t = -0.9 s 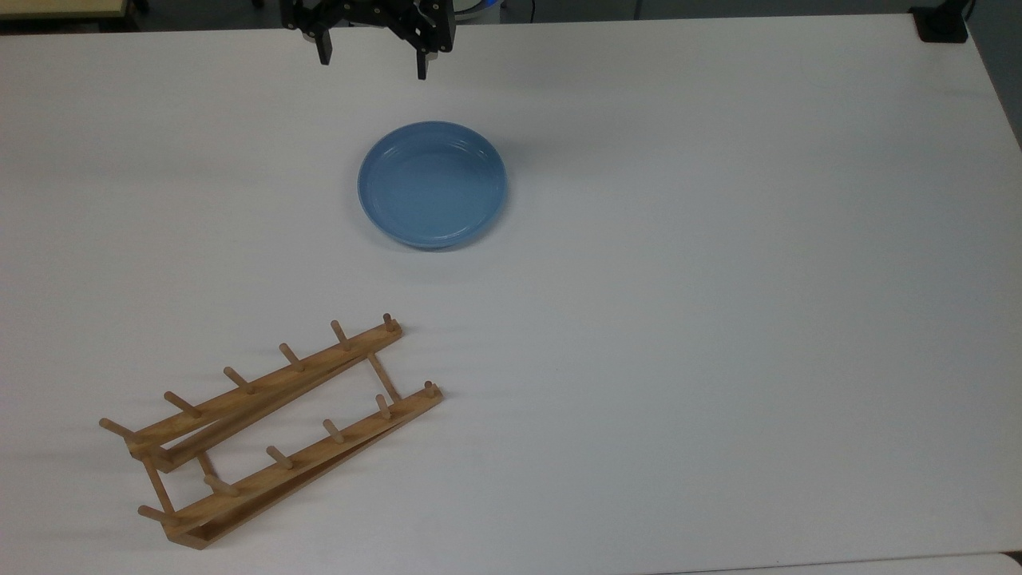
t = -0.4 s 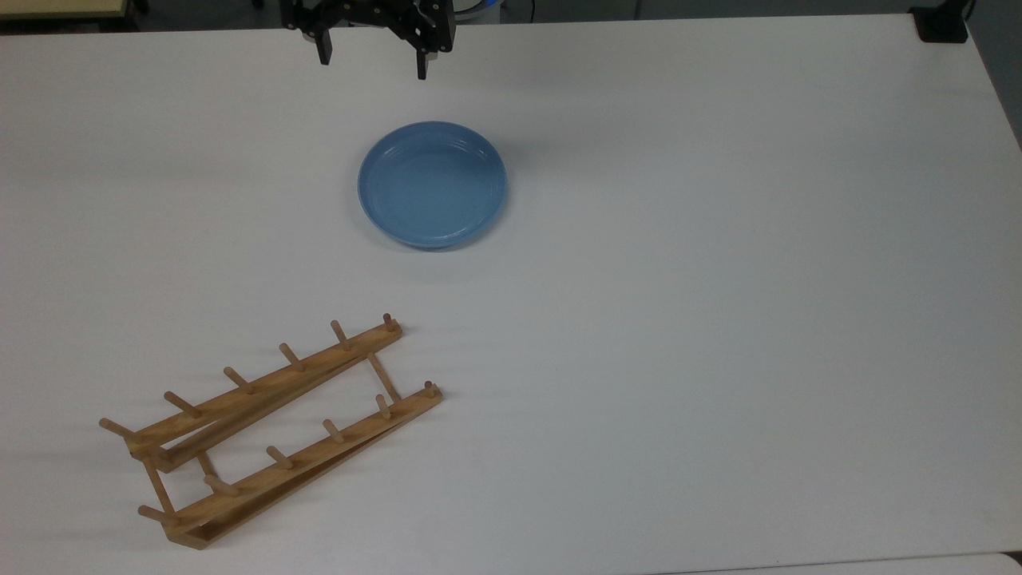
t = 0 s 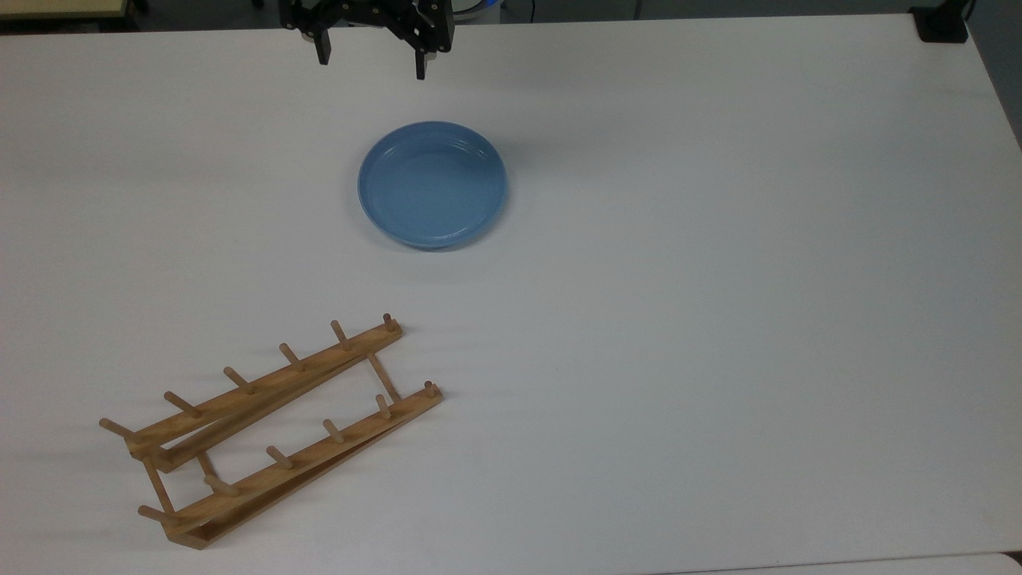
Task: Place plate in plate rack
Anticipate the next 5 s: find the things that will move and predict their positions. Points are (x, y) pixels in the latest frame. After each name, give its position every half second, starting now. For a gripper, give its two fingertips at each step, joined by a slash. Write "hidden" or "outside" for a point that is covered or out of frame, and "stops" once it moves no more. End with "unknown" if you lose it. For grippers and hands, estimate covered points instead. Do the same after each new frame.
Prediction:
blue plate: (433, 185) (433, 185) (433, 185) (431, 184) (427, 183) (423, 184) (421, 184) (417, 187) (407, 194) (379, 210) (299, 250)
black two-finger gripper: (323, 64)/(420, 78) (313, 81)/(408, 86) (307, 151)/(368, 141) (318, 193)/(359, 180) (336, 209)/(364, 202) (341, 211)/(355, 208) (343, 213)/(352, 210) (339, 213)/(349, 211) (324, 211)/(335, 209) (280, 203)/(292, 203) (188, 201)/(201, 205)

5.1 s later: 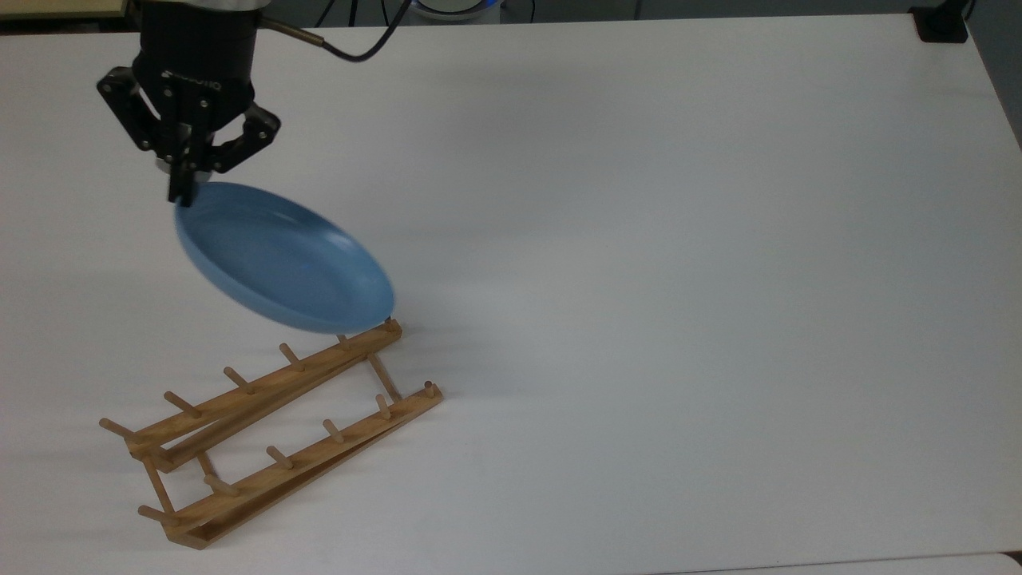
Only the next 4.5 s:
blue plate: (284, 257) (208, 289) (199, 325) (227, 364) (249, 389) (265, 395) stops
black two-finger gripper: (173, 201)/(185, 206) (105, 204)/(119, 213) (105, 239)/(119, 248) (137, 286)/(151, 294) (165, 317)/(177, 325) (180, 321)/(208, 336) (167, 290)/(257, 342) (237, 251)/(336, 302) (294, 153)/(396, 181) (326, 99)/(428, 115)

